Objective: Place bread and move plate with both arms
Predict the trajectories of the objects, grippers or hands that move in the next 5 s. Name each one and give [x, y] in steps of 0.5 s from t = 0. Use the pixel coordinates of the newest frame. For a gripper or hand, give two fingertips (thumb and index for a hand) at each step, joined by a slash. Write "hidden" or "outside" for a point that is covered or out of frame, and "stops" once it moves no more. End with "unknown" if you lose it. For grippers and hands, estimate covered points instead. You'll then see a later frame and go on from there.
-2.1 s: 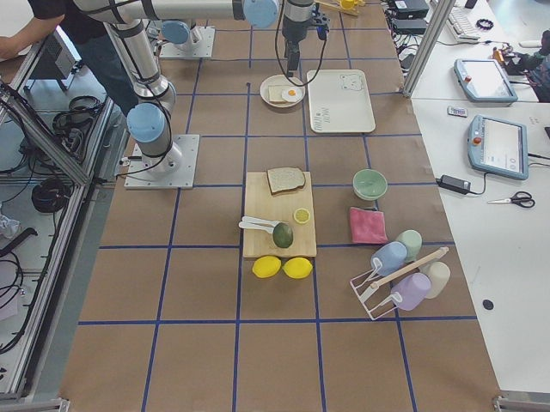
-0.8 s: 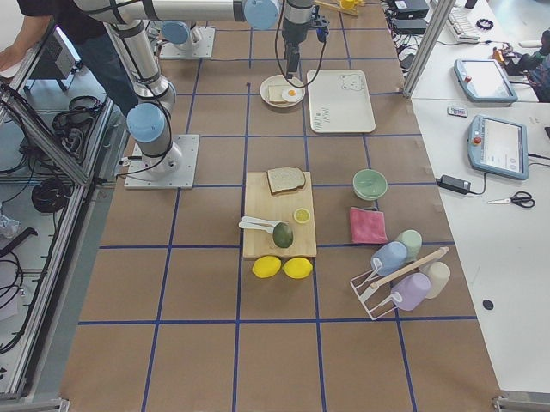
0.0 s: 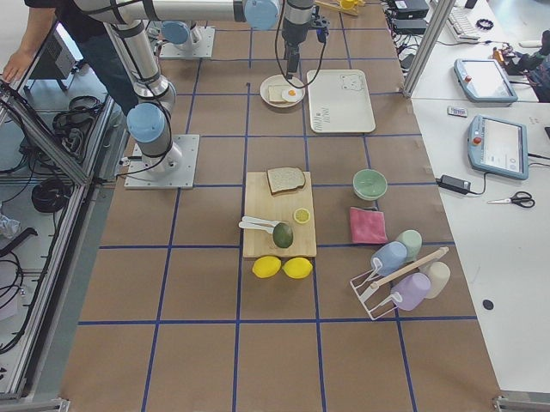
human hand on the right: [3, 75]/[5, 83] [9, 56]/[10, 64] [15, 37]/[14, 44] [19, 36]/[19, 43] [21, 52]/[23, 61] [23, 68]/[27, 78] outside outside outside outside outside
robot's right gripper: [287, 61]/[289, 79] [287, 63]/[289, 80] [289, 77]/[291, 94] [292, 117]/[294, 134] [288, 145]/[289, 162] [286, 158]/[286, 175] [286, 164]/[286, 180] [287, 166]/[286, 181] [287, 171]/[286, 178] [291, 173]/[291, 176] [295, 171]/[295, 173]

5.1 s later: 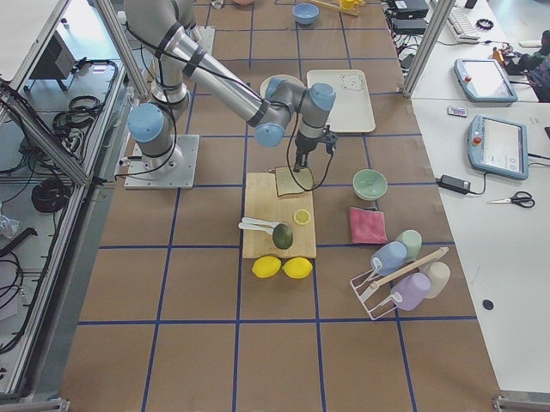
bread slice with brown crust: [293, 181] [298, 159] [303, 137] [305, 114] [295, 91] [290, 88] [286, 87] stops
robot's right gripper: [296, 169]/[296, 172] [302, 158]/[302, 159] [310, 135]/[310, 136] [308, 103]/[308, 104] [297, 80]/[297, 81] [291, 76]/[291, 77] [289, 79]/[288, 79] [287, 78]/[287, 79] [292, 71]/[287, 79] [308, 65]/[304, 79] [313, 64]/[312, 80]

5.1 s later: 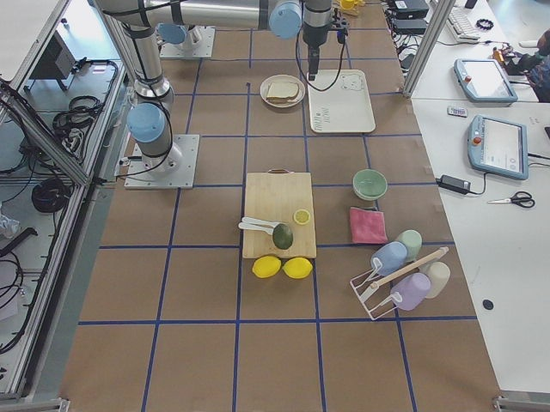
bread slice with brown crust: [283, 90] [283, 90] [283, 90] [283, 90] [283, 90] [283, 90] [287, 90] [296, 86] [312, 77] [327, 83] [341, 89]
round white plate: [282, 91] [282, 91] [282, 91] [282, 91] [282, 91] [282, 91] [286, 90] [294, 85] [309, 75] [325, 81] [340, 88]
pale bread slice: [281, 94] [281, 94] [281, 94] [281, 94] [281, 94] [281, 94] [286, 94] [294, 89] [310, 80] [325, 87] [340, 93]
robot's left gripper: outside/[306, 2] [296, 34]/[298, 43] [285, 53]/[287, 63] [285, 64]/[286, 74] [282, 72]/[284, 81] [281, 78]/[282, 81] [283, 77]/[284, 78] [290, 70]/[290, 70] [307, 57]/[307, 58] [331, 59]/[331, 59] [341, 72]/[341, 73]
robot's right gripper: [311, 64]/[311, 81] [300, 62]/[302, 80] stops

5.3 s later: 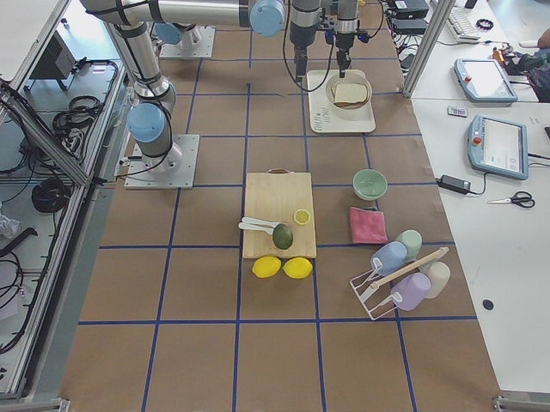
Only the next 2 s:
robot's left gripper: [342, 77]/[342, 77] [340, 81]/[340, 81] [341, 70]/[345, 74] [334, 32]/[338, 40] outside/[315, 2]

